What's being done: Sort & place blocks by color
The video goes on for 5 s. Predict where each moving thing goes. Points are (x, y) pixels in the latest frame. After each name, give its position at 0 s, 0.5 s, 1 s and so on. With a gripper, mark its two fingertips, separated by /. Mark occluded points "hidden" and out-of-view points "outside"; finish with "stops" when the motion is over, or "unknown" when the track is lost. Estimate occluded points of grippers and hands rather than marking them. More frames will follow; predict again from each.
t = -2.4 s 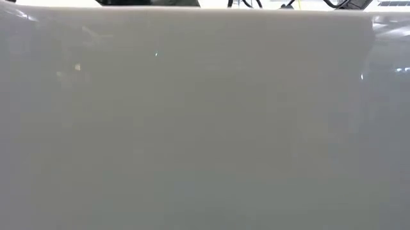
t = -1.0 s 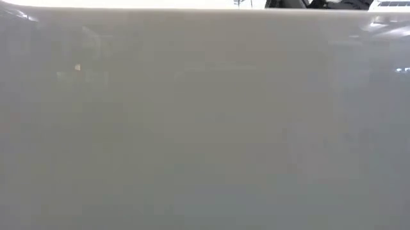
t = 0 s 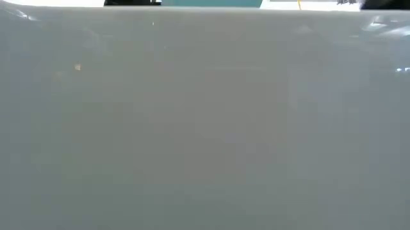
teal block: (211, 5) hidden hidden hidden hidden hidden hidden hidden hidden hidden (224, 6)

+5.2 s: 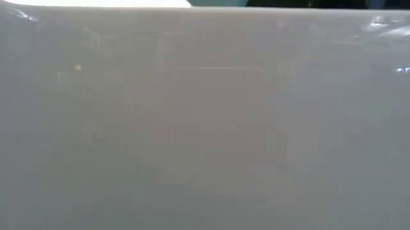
white plastic bin: (205, 118) (164, 120) stops
left gripper: outside outside outside outside (87, 11)/(92, 7) (86, 49)/(91, 37) (107, 61)/(103, 44) (105, 66)/(104, 52) (102, 70)/(105, 59) stops
right gripper: outside (263, 22)/(277, 1) (282, 31)/(299, 7) (301, 39)/(321, 13) (315, 56)/(337, 32) (315, 61)/(339, 39) stops

